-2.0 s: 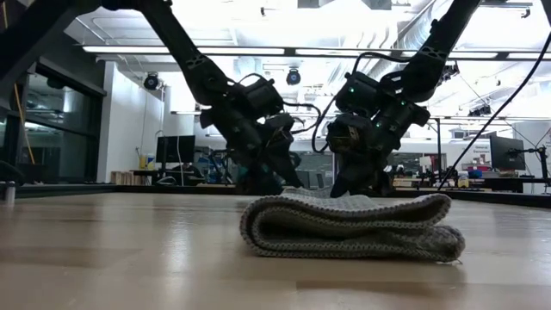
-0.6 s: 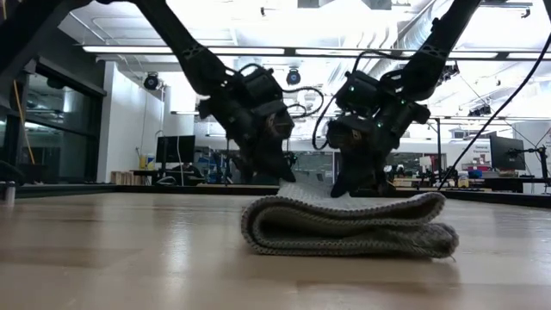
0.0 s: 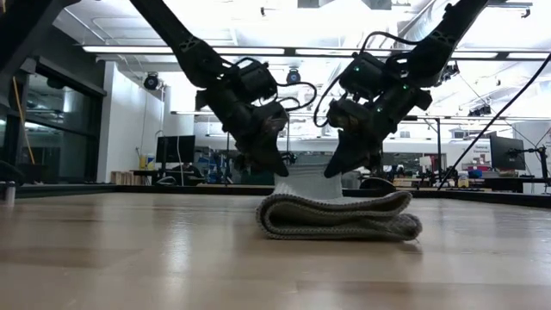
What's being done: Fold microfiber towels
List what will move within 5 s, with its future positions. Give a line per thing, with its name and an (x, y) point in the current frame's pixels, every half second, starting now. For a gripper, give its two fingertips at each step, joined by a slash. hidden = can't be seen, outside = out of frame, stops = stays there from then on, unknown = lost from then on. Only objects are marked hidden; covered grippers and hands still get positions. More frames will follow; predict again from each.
grey waffle microfiber towel: (329, 209) (328, 209) (332, 205) (333, 199) (334, 193) (335, 192) (334, 192) (335, 187) (335, 185) (336, 180) (340, 182)
robot's left gripper: (283, 167)/(283, 167) (281, 164)/(281, 164) (277, 154)/(277, 154) (280, 147)/(280, 147) (277, 138)/(277, 138) (276, 132)/(276, 132) (272, 145)/(272, 145) (270, 134)/(270, 134) (261, 133)/(261, 133) (247, 128)/(247, 128) (248, 130)/(248, 130)
robot's right gripper: (329, 177)/(329, 177) (328, 179)/(328, 180) (331, 178)/(331, 178) (343, 155)/(343, 156) (354, 150)/(354, 150) (364, 147)/(364, 147) (373, 165)/(372, 165) (389, 151)/(388, 151) (391, 142)/(391, 142) (392, 146)/(392, 146) (407, 141)/(406, 142)

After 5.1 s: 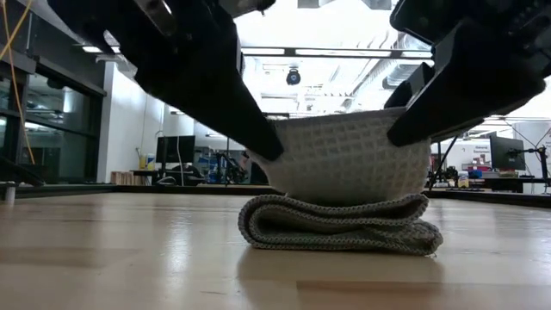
grey waffle microfiber towel: (341, 183) (336, 194) (341, 201) (346, 206) (331, 204) (350, 208) (350, 201) (350, 202) (350, 203) (356, 205) (381, 209)
robot's left gripper: (247, 144)/(247, 144) (231, 158)/(231, 158) (237, 174)/(237, 174) (234, 193)/(233, 194) (229, 198)/(217, 201) (280, 153)/(276, 153) (300, 126)/(297, 124) (298, 127)/(294, 123) (297, 127)/(292, 124) (296, 128)/(291, 125) (285, 139)/(278, 138)
robot's right gripper: (410, 147)/(410, 148) (405, 190)/(404, 190) (424, 196)/(423, 196) (435, 202)/(432, 203) (473, 199)/(446, 209) (484, 196)/(448, 209) (491, 149)/(450, 171) (447, 100)/(415, 126) (379, 123)/(359, 146) (361, 199)/(344, 213) (403, 204)/(386, 216)

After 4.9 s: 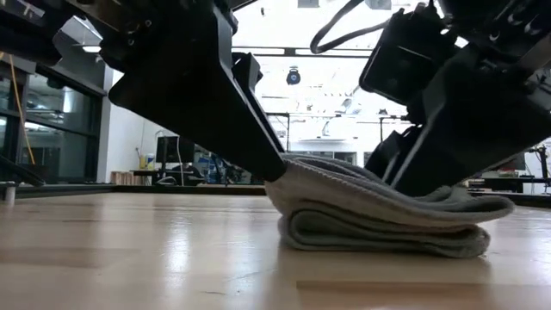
grey waffle microfiber towel: (379, 209) (391, 209) (403, 209) (408, 209) (408, 209) (408, 209) (408, 209) (408, 209) (404, 209) stops
robot's left gripper: (286, 138)/(280, 137) (281, 142)/(275, 142) (278, 146)/(271, 146) (279, 145)/(272, 146) (276, 147)/(268, 149) (272, 151)/(264, 154) (266, 156)/(257, 160) (265, 157)/(256, 161) (263, 159)/(253, 162) (251, 103)/(246, 102) (193, 25)/(187, 19)
robot's right gripper: (396, 202)/(377, 217) (422, 197)/(408, 205) (449, 214)/(433, 221) (391, 148)/(381, 157) (360, 179)/(353, 186) (323, 159)/(318, 167) (317, 196)/(315, 200) (305, 167)/(303, 172) (318, 193)/(317, 196) (310, 103)/(309, 110) outside/(371, 7)

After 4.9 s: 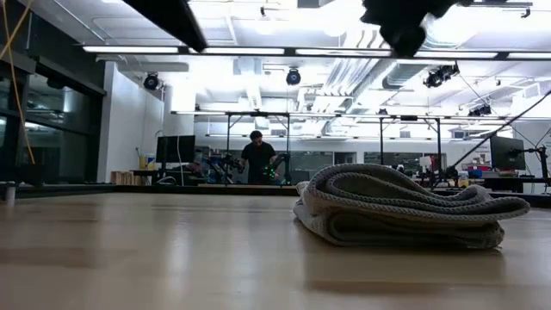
robot's left gripper: (209, 31)/(204, 25) outside (132, 8)/outside (124, 34)/(118, 27) (125, 32)/(119, 24) (124, 31)/(117, 23) (124, 27)/(117, 18) (125, 25)/(118, 15) (128, 18)/(121, 7) (125, 14)/(116, 2) (126, 11)/outside
robot's right gripper: (359, 12)/(355, 23) outside outside outside outside outside (488, 14)/(479, 25) (451, 87)/(447, 93) (475, 55)/(466, 64) (471, 48)/(460, 57) (471, 50)/(460, 59)

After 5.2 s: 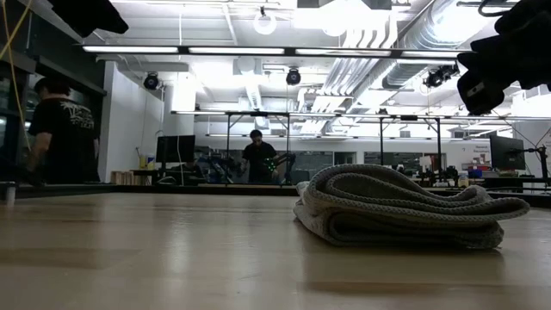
robot's left gripper: (126, 10)/outside (137, 26)/(129, 17) (116, 94)/(103, 87) (94, 94)/(79, 86) (87, 83)/(71, 75) (81, 86)/(63, 77) stops

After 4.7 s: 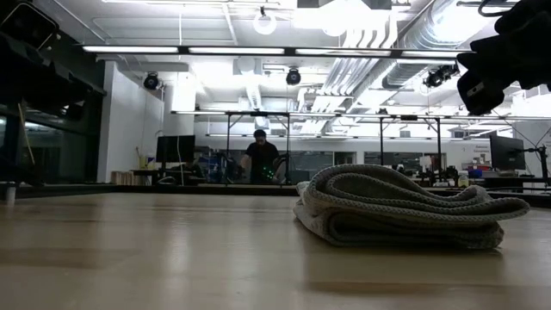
robot's left gripper: (80, 87)/(62, 79) (4, 80)/outside outside outside outside stops

